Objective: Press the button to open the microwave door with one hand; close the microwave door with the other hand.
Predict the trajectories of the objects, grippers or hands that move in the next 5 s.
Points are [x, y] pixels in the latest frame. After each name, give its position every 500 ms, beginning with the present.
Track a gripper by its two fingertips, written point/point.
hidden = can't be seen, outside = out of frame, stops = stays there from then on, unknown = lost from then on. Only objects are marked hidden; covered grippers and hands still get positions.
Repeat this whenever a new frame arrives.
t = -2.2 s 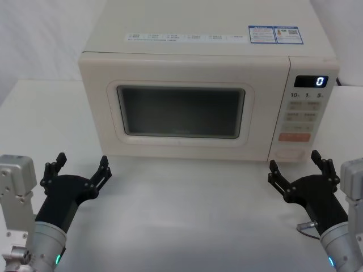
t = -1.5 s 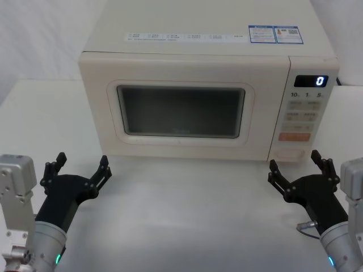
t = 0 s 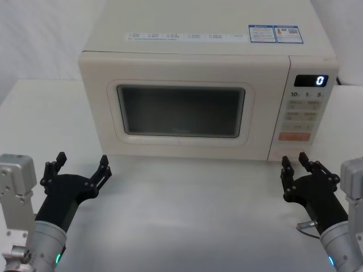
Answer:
right gripper: [285, 158]/[302, 154] [290, 156]/[299, 155] [292, 155]/[298, 154] [297, 153]/[302, 153] [303, 153]/[308, 152] [301, 153]/[306, 152] [297, 153]/[302, 153] [290, 154]/[295, 154] [291, 152]/[295, 152] stops

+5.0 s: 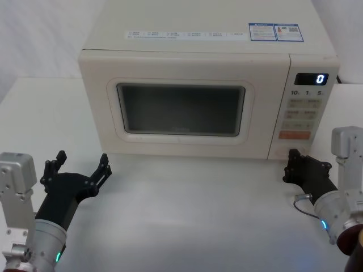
cream microwave door with window: [184, 107] [184, 107] [184, 107] [176, 132] [137, 165] [126, 167] [122, 168] stops
right gripper: [292, 150]/[296, 150] [290, 150]/[295, 149] [289, 149]/[293, 149] [284, 149]/[289, 148] [282, 150]/[288, 149] [289, 150]/[294, 149] [299, 144]/[304, 144] [325, 125]/[329, 124] [343, 115]/[348, 115] [351, 118]/[356, 117] [353, 119]/[361, 116]

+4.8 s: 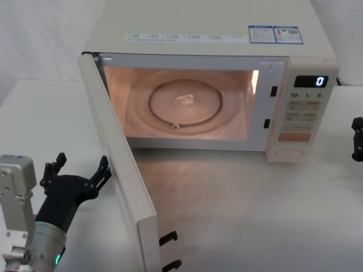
left gripper: [62, 154]/[104, 157] [62, 154]/[104, 157] [62, 154]/[104, 157] [62, 153]/[104, 156] [62, 152]/[104, 155] [62, 152]/[104, 155] [66, 153]/[100, 156] [75, 155]/[91, 156] [79, 157]/[85, 157] [74, 160]/[79, 161] [40, 169]/[45, 170]
right gripper: [356, 119]/[360, 118] [349, 118]/[362, 114] [340, 120]/[362, 112] [336, 121]/[362, 111] stops

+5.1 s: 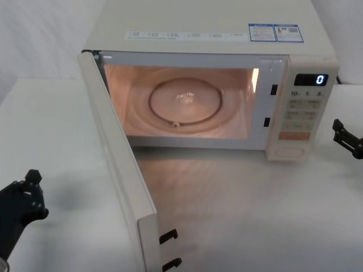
cream microwave door with window: [122, 168] [122, 168] [150, 160] [162, 154] [172, 143] [178, 133] [182, 124] [182, 117] [182, 111] [183, 107] [184, 107]
left gripper: [32, 171]/[37, 172] [87, 162]/[92, 165] [131, 168]/[136, 176] [162, 158]/[167, 167] [212, 144]/[216, 151] [229, 121]/[234, 127] [253, 105]/[258, 110] [253, 94]/[258, 99] [254, 82]/[259, 87] [255, 73]/[260, 77] [260, 75]/[265, 79]

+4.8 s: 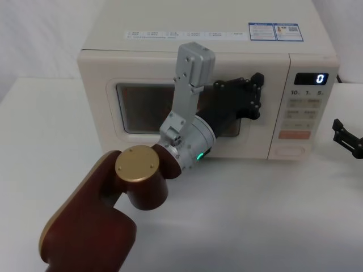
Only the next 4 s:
left gripper: [258, 74]/[263, 77] [263, 78]/[268, 82] [242, 107]/[247, 109] [188, 122]/[193, 124] [117, 126]/[122, 127] [72, 137]/[77, 137] [67, 149]/[72, 149] [65, 148]/[75, 148] [58, 146]/[83, 146]

